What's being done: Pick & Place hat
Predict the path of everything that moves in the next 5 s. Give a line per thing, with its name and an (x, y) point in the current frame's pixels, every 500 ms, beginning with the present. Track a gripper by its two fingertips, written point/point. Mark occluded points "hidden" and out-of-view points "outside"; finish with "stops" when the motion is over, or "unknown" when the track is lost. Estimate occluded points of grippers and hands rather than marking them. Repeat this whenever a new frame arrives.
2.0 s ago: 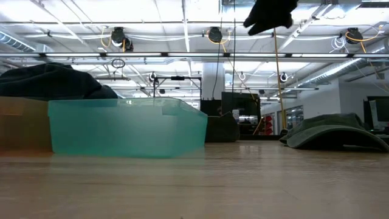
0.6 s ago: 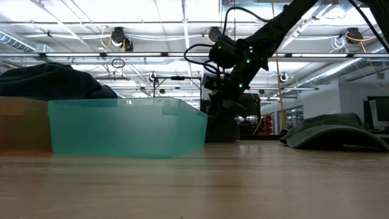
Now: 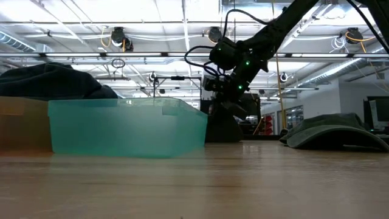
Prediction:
olive green baseball cap: (215, 126) (213, 80) (220, 28) (213, 6) (196, 10) (180, 14) (172, 15) (173, 7) hidden hidden hidden
robot's right gripper: (210, 126)/(210, 126) (215, 73)/(215, 73) (230, 1)/(230, 1) outside outside outside outside outside outside outside outside

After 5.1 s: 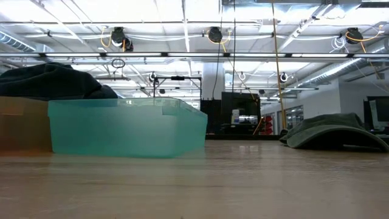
olive green baseball cap: hidden hidden hidden hidden hidden hidden hidden (184, 15) (179, 12) (174, 9) (165, 5)

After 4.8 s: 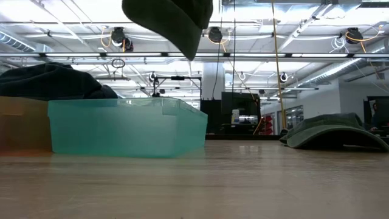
olive green baseball cap: (171, 7) (155, 2) (145, 8) (141, 18) (149, 36) (144, 68) (140, 90) (136, 113) (135, 122) stops
robot's left gripper: outside outside outside outside outside (141, 15)/(141, 15) (158, 67)/(156, 63) (154, 69)/(151, 58) (149, 48)/(149, 19) outside outside

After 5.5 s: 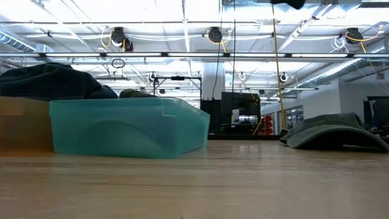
olive green baseball cap: hidden hidden hidden hidden hidden hidden hidden (380, 6) (234, 23) (217, 9) (204, 2)
robot's right gripper: outside/(270, 7) outside/(285, 19) (317, 15)/(283, 60) outside/(354, 115) outside outside outside outside outside outside outside

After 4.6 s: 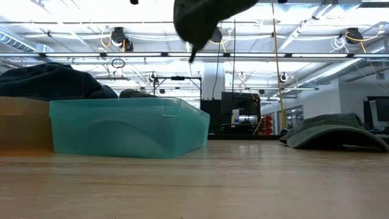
olive green baseball cap: (213, 5) (200, 1) (195, 1) (195, 2) (193, 2) (192, 1) hidden hidden hidden (121, 5) (116, 12)
robot's left gripper: outside outside (159, 2)/outside (160, 10)/outside outside outside outside outside outside outside outside

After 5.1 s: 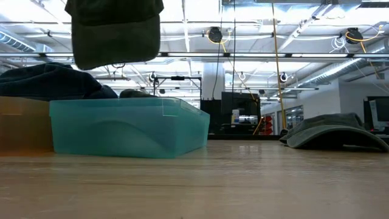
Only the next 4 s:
olive green baseball cap: (115, 13) (131, 32) (132, 56) (144, 75) (155, 93) (158, 104) stops
robot's left gripper: outside outside outside (160, 31)/(158, 30) (169, 79)/(168, 78) (166, 116)/(165, 116) (174, 101)/(169, 100) (173, 68)/(170, 60) (174, 24)/(172, 2)

